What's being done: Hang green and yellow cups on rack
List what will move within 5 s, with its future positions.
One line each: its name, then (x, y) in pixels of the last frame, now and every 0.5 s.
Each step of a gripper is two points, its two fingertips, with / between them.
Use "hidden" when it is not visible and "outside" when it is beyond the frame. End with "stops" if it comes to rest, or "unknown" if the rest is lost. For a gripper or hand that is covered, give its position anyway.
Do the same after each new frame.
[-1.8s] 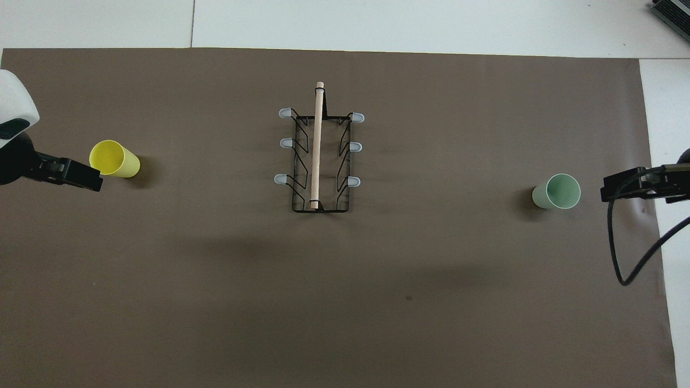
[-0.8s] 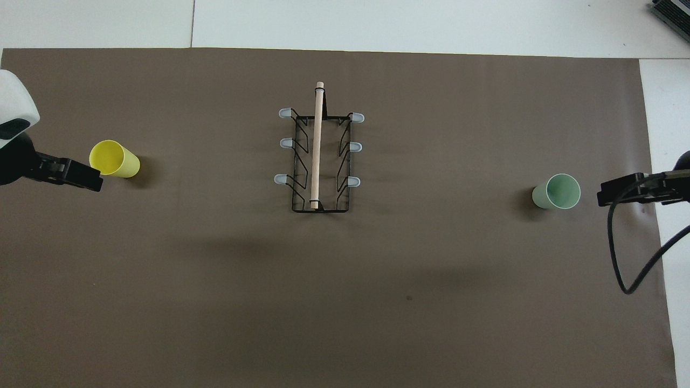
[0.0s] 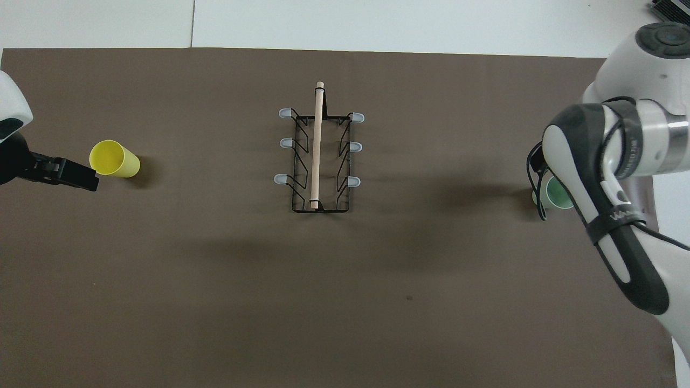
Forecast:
green cup: (557, 192) (557, 192) (557, 192) (557, 192) (559, 190) (561, 186) (564, 181) (556, 173) hidden (501, 123) (477, 122)
robot's left gripper: (92, 183)/(37, 175) (90, 181)/(37, 177) (95, 156)/(47, 164) (97, 139)/(61, 167) (90, 117)/(69, 155) (77, 115)/(71, 155) (92, 134)/(89, 172) (86, 146)/(88, 185) (87, 143)/(96, 180) (106, 152)/(113, 187) (121, 144)/(129, 179)
robot's right gripper: (583, 160)/(540, 172) (540, 156)/(516, 185) (546, 173)/(538, 208) (547, 171)/(547, 207) (548, 170)/(552, 206) (554, 171)/(558, 201) (557, 172)/(560, 199) (554, 155)/(546, 183) (544, 141)/(525, 167) (520, 117)/(495, 138) (481, 110)/(459, 130)

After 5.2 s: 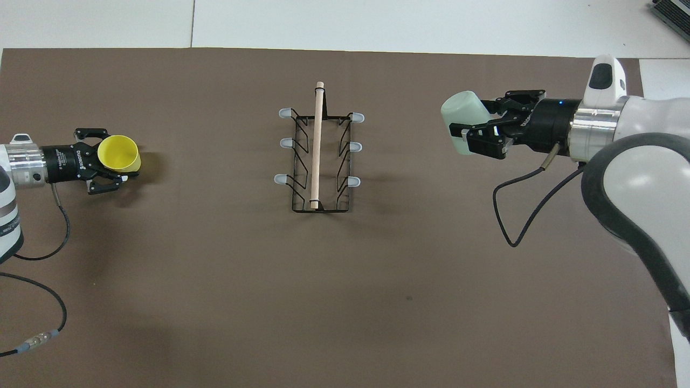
yellow cup: (120, 154) (113, 140) (106, 129) (155, 141) (206, 154) (246, 154) (264, 145) (252, 141) (266, 161) (271, 171) (276, 176)
green cup: (466, 122) (453, 131) (407, 151) (386, 158) (366, 164) (356, 170) (352, 175) (352, 179) (347, 188) stops
robot's left gripper: (127, 142)/(136, 172) (124, 130)/(132, 156) (116, 115)/(122, 144) (150, 113)/(145, 145) (210, 127)/(193, 155) (255, 136)/(230, 157) (272, 123)/(244, 138) (267, 128)/(239, 143) (279, 145)/(252, 161) (282, 154)/(256, 169) (287, 155)/(256, 172)
robot's right gripper: (474, 108)/(454, 129) (458, 115)/(437, 139) (414, 136)/(391, 159) (369, 154)/(347, 178) (369, 150)/(347, 175) (363, 155)/(342, 179) (358, 161)/(337, 185) (364, 161)/(338, 190) (387, 150)/(355, 181) (448, 121)/(415, 159) (507, 106)/(484, 150)

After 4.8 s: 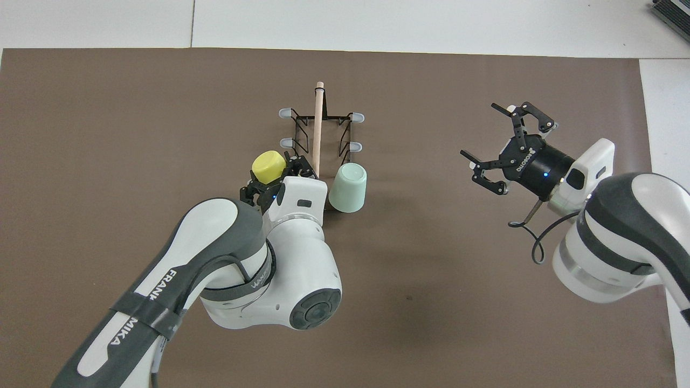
yellow cup: (273, 172) (283, 182) hidden (287, 185) stops
robot's left gripper: (286, 155)/(256, 172) (290, 153)/(253, 174) (280, 145)/(240, 168) (237, 136)/(189, 150) (168, 152)/(114, 156) (104, 183)/(51, 180) (84, 183)/(28, 178) (100, 197)/(44, 190) (86, 192)/(28, 185) stops
robot's right gripper: (492, 108)/(464, 150) (544, 109)/(532, 155) (570, 122)/(553, 166) (545, 130)/(517, 167) (559, 163)/(515, 182) (624, 180)/(565, 183) (659, 197)/(601, 191) (661, 199)/(603, 195) (651, 201)/(593, 198) (666, 201)/(608, 201) (668, 202)/(609, 201)

